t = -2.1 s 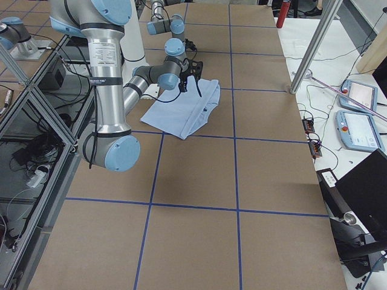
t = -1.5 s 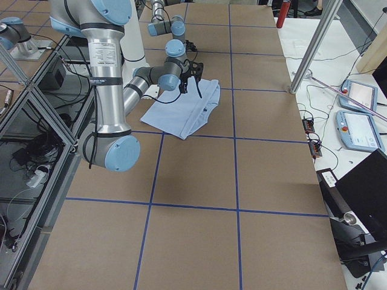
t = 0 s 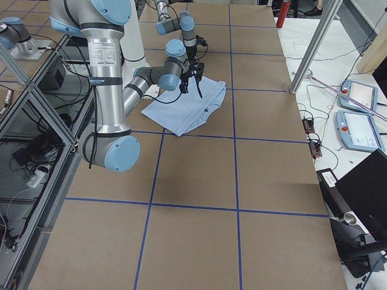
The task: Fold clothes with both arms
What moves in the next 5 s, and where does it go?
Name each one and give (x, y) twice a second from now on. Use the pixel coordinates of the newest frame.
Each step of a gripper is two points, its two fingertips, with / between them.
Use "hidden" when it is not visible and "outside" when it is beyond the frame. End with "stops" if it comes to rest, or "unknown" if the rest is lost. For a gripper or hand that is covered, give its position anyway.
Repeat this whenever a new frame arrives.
light blue shirt: (186, 103) (196, 96) (208, 93) (215, 91) (219, 90) (222, 90) stops
robot's left gripper: (195, 69)/(195, 69) (215, 68)/(215, 68) (235, 66)/(235, 66) (250, 72)/(250, 72) (257, 70)/(257, 71) (256, 68)/(260, 71) (243, 59)/(248, 63) (231, 54)/(236, 59) (227, 55)/(231, 60) stops
robot's right gripper: (190, 78)/(187, 92) (191, 78)/(188, 92) (192, 78)/(188, 92) (192, 78)/(188, 93) (192, 78)/(188, 93) (192, 80)/(189, 94) (195, 78)/(193, 91) (193, 77)/(195, 88) (188, 84)/(193, 92) (187, 90)/(192, 96) (187, 94)/(190, 98)

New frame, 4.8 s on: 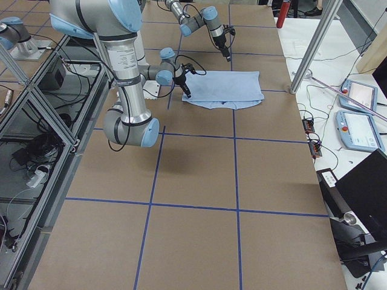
robot's right gripper: (187, 93)/(190, 98) (188, 95)/(190, 98) (188, 95)/(189, 97) (187, 96)/(189, 98) (189, 97)/(189, 98) (190, 96)/(190, 96) (189, 103)/(189, 103) (188, 105)/(189, 106) (196, 96)/(199, 102) (200, 93)/(205, 100) (202, 100)/(208, 106)

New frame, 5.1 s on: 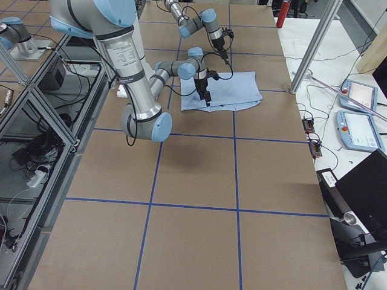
robot's right gripper: (202, 100)/(208, 106) (202, 103)/(208, 109) (202, 105)/(208, 110) (202, 105)/(209, 111) (210, 110)/(216, 116) (220, 107)/(228, 114) (226, 96)/(233, 103) (228, 102)/(235, 108) (230, 105)/(237, 111) (237, 110)/(245, 116) (241, 106)/(249, 112)

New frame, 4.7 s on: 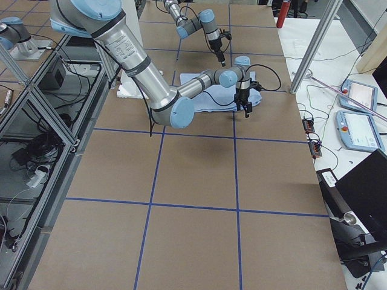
light blue shirt: (220, 92) (220, 92) (220, 92) (219, 92) (219, 93) (224, 95) (228, 97) stops
robot's left gripper: (221, 62)/(224, 67) (220, 62)/(224, 66) (220, 58)/(222, 61) (219, 56)/(222, 60) (219, 56)/(222, 59) (219, 56)/(222, 59) (219, 56)/(222, 60) (214, 57)/(217, 60) (199, 63)/(203, 67) (192, 73)/(197, 78) (192, 77)/(197, 81)
robot's right gripper: (239, 111)/(247, 117) (242, 101)/(250, 108) (244, 98)/(252, 105) (245, 100)/(253, 106) (251, 105)/(258, 112) (264, 115)/(272, 123) (266, 105)/(274, 113) (256, 95)/(264, 104) (235, 97)/(239, 109) (215, 94)/(215, 107) (211, 93)/(210, 106)

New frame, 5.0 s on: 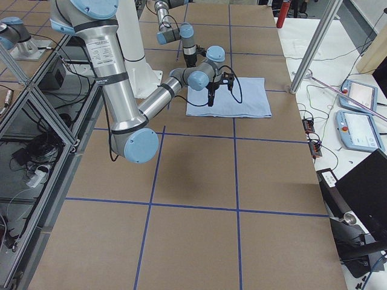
robot's right gripper: (211, 93)/(210, 106) (210, 93)/(209, 106) (210, 93)/(209, 106) (209, 93)/(209, 106) (204, 91)/(202, 103) (194, 89)/(189, 100) (190, 95)/(182, 105) (189, 100)/(181, 108) (192, 100)/(184, 108) stops

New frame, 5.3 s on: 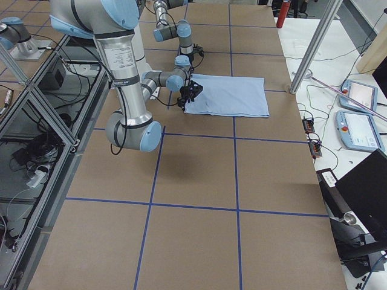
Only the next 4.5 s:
light blue shirt: (227, 96) (227, 96) (227, 96) (227, 95) (227, 95) (227, 96) (227, 96) (228, 96) (224, 94) (218, 92)
robot's left gripper: (191, 78)/(191, 78) (191, 78)/(191, 78) (191, 78)/(191, 78) (191, 78)/(191, 78) (191, 78)/(191, 78) (191, 78)/(191, 78) (191, 78)/(191, 78) (191, 78)/(191, 78) (190, 77)/(191, 77) (182, 71)/(182, 71)
robot's right gripper: (192, 102)/(184, 110) (191, 102)/(185, 108) (188, 102)/(188, 103) (189, 102)/(189, 103) (193, 99)/(187, 105) (194, 100)/(185, 108) (193, 101)/(186, 108) (191, 103)/(190, 104) (192, 99)/(192, 99) (185, 91)/(185, 92)

